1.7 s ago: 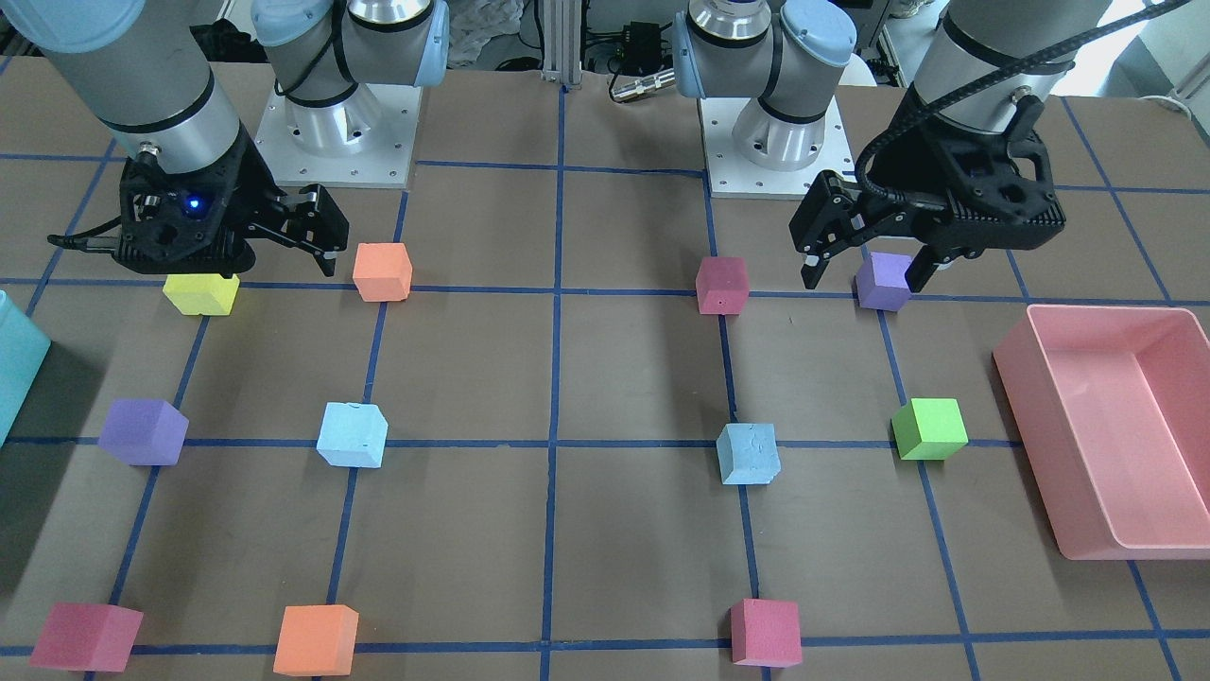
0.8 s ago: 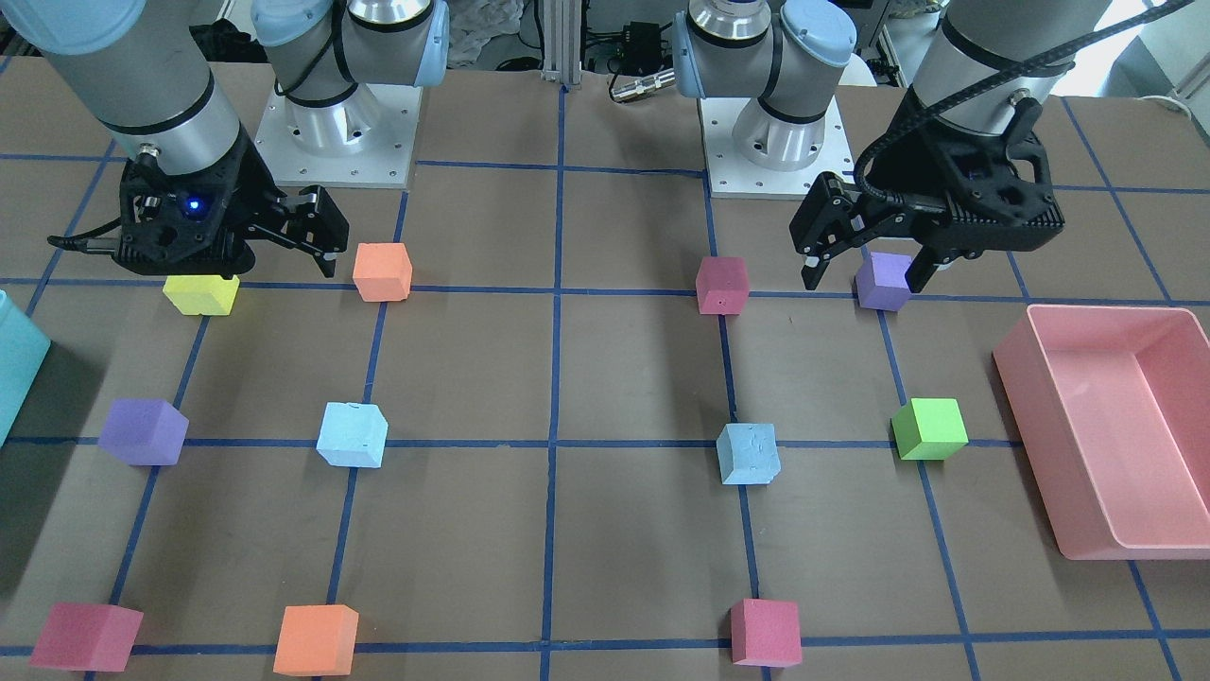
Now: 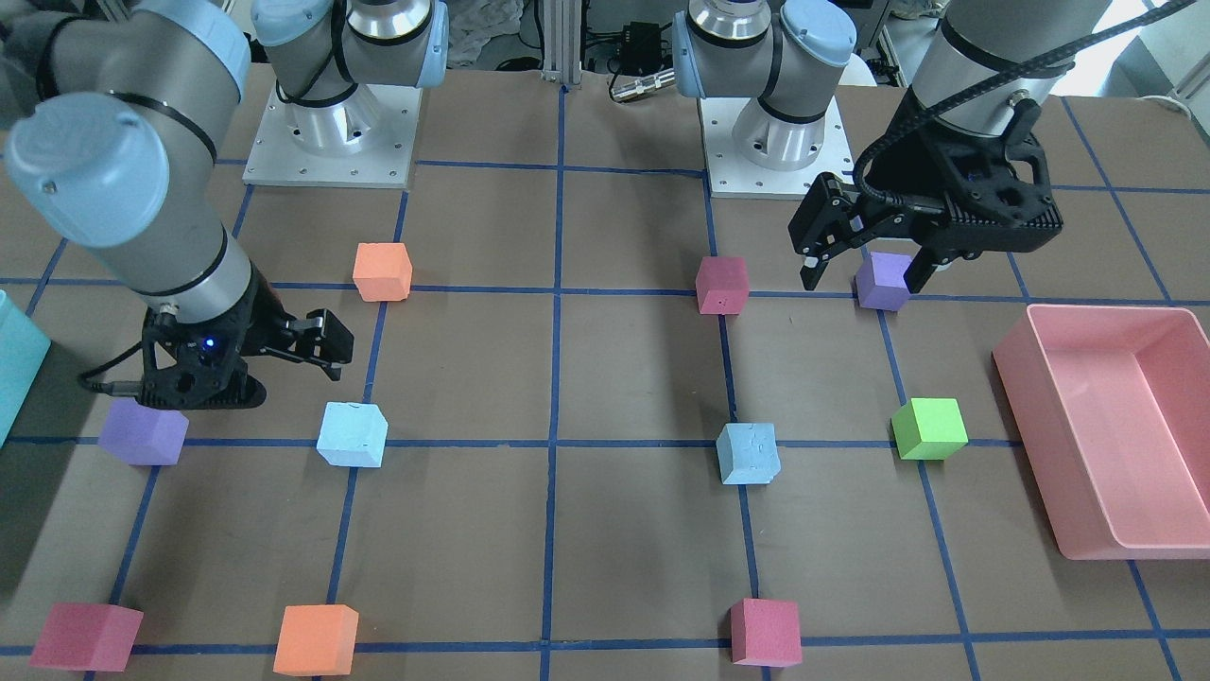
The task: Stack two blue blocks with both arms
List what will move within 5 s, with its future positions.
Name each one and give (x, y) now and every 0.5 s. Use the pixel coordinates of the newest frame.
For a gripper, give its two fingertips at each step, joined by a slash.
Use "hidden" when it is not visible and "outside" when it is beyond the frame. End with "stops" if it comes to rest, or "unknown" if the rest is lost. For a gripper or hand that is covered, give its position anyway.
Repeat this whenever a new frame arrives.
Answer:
light blue block: (352, 435) (352, 435) (352, 435) (353, 437) (354, 439) (380, 438) (476, 428) (524, 424) (538, 424) (550, 424) (550, 424)
robot's left gripper: (904, 287)/(810, 284) (903, 287)/(809, 284) (902, 288)/(808, 285) (902, 288)/(808, 285) (902, 288)/(807, 285) (901, 288)/(807, 285) (901, 288)/(807, 285) (901, 288)/(807, 285) (901, 288)/(807, 286) (894, 294)/(803, 292) (862, 344)/(780, 350)
robot's right gripper: (335, 369)/(249, 371) (358, 424)/(281, 426) (372, 434)/(300, 431) (384, 436)/(314, 433) (374, 443)/(329, 444) (394, 447)/(351, 448) (504, 424)/(461, 423) (555, 426)/(517, 426) (568, 427)/(530, 427) (574, 430)/(525, 430) (555, 441)/(481, 437)

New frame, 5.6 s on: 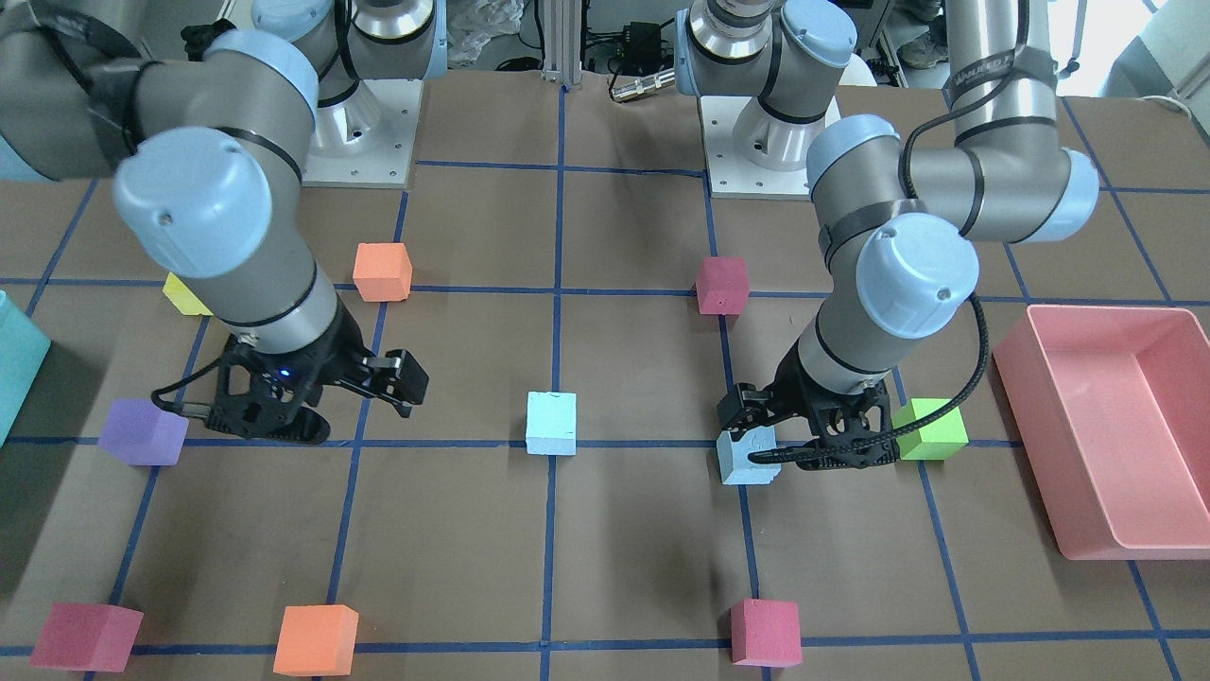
light blue block: (749, 454) (743, 458) (738, 462) (711, 458) (605, 420) (554, 402) stops
robot's left gripper: (809, 426)/(737, 432) (783, 435)/(717, 440) (774, 442)/(719, 446) (739, 450)/(698, 452) (610, 407)/(567, 407) (567, 389)/(530, 388) (566, 391)/(530, 390) (566, 392)/(530, 391) (581, 394)/(519, 392) (633, 383)/(552, 376) (813, 316)/(722, 304)
robot's right gripper: (406, 407)/(323, 397) (352, 311)/(261, 300) (350, 276)/(260, 265) (349, 266)/(260, 255) (348, 262)/(258, 252) stops

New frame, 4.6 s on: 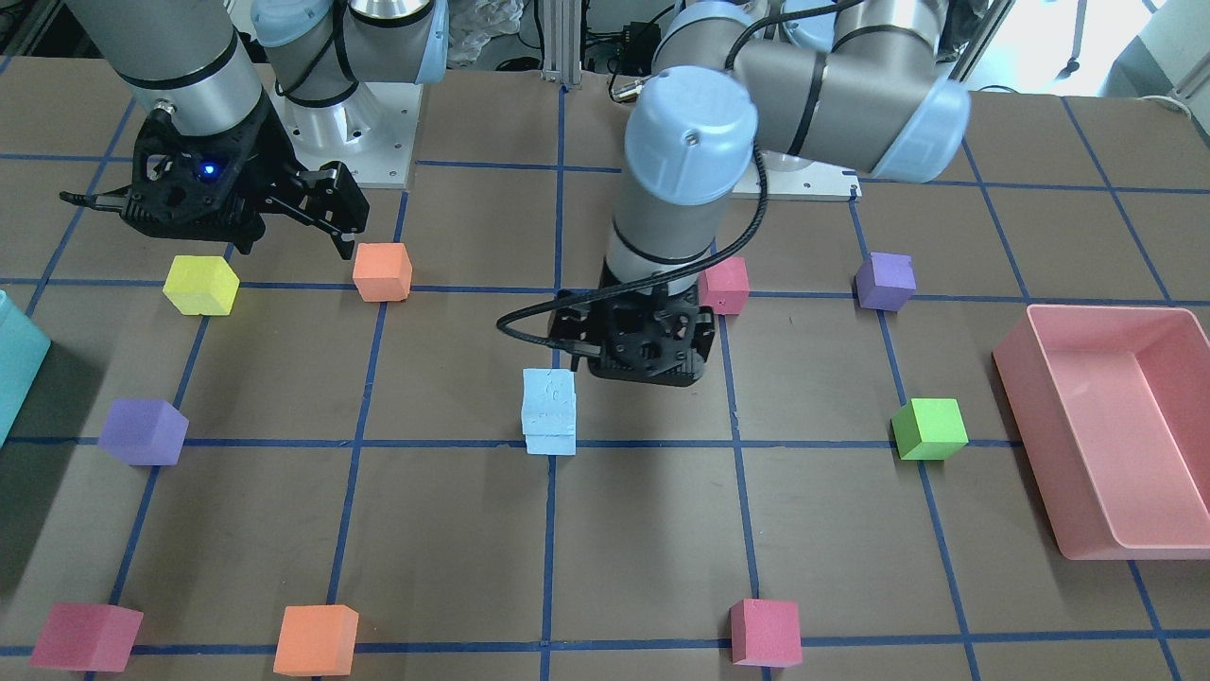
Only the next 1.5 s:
robot's left gripper: (664, 374)/(581, 366) (841, 295)/(748, 284) (897, 261)/(804, 256) (901, 261)/(807, 257)

